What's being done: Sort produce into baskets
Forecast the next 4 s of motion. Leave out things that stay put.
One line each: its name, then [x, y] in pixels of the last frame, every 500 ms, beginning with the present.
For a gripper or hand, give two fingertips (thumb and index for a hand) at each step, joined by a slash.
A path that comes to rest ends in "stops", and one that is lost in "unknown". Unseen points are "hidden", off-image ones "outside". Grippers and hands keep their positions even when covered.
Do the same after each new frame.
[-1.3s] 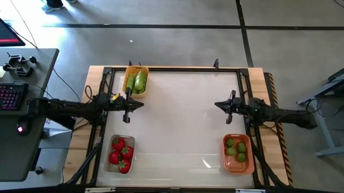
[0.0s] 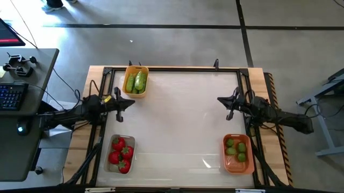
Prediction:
human hand: outside outside outside outside [3, 133]/[11, 127] [7, 131]/[14, 123] [10, 128]/[17, 121] stops
robot's right gripper: [217, 99]/[217, 99] [221, 90]/[221, 90] stops

